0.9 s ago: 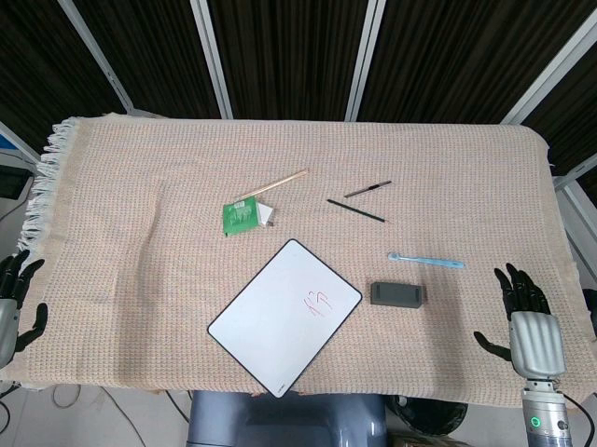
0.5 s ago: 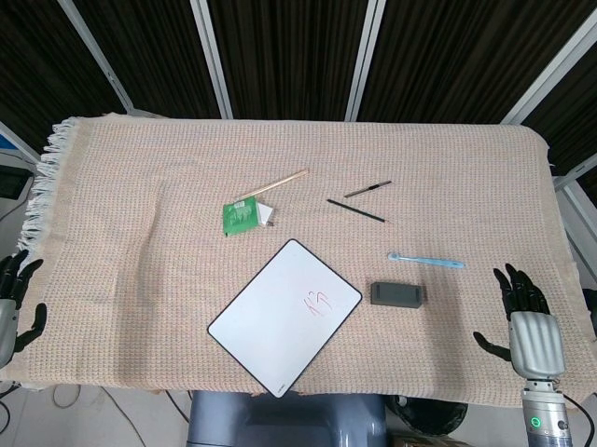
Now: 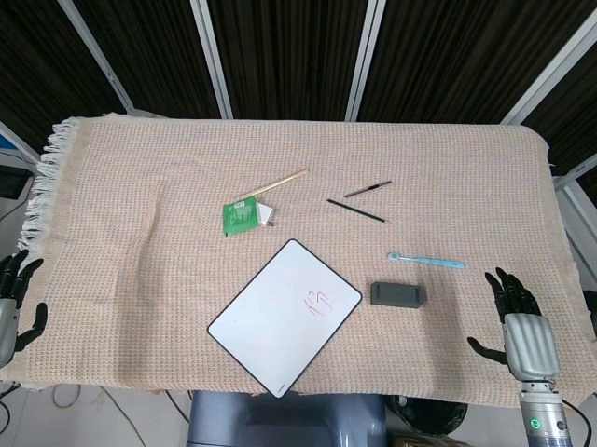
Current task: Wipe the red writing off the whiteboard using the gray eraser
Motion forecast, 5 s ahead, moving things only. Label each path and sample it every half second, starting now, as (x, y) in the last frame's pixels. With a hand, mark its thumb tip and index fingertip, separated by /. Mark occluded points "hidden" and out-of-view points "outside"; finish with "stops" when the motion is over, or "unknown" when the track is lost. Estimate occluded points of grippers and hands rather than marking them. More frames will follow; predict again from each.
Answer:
gray eraser: (396, 294) (396, 294) (396, 294) (396, 294) (396, 294) (391, 292) (368, 285) (322, 288) (304, 295) (314, 316) (317, 303)
right robot hand: (468, 338)/(486, 273) (444, 329)/(445, 264) (415, 317)/(404, 255) (401, 311)/(392, 265) (393, 308)/(386, 275) (386, 305)/(380, 277) (364, 297)/(356, 270) (317, 300)/(308, 273) (300, 308)/(288, 280) (312, 329)/(299, 302) (314, 317)/(303, 290)

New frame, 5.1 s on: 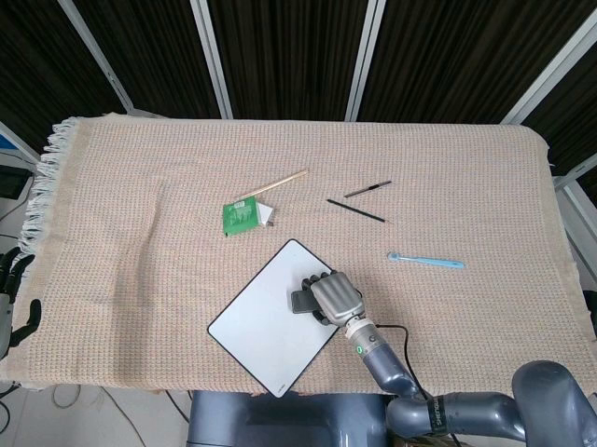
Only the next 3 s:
gray eraser: (317, 299) (334, 274) (375, 277) (391, 289) stops
right robot hand: (313, 312)/(303, 285) (329, 287)/(322, 260) (369, 290)/(362, 262) (390, 302)/(381, 273) (401, 310)/(385, 251) (439, 317)/(437, 252) (466, 331)/(475, 265)

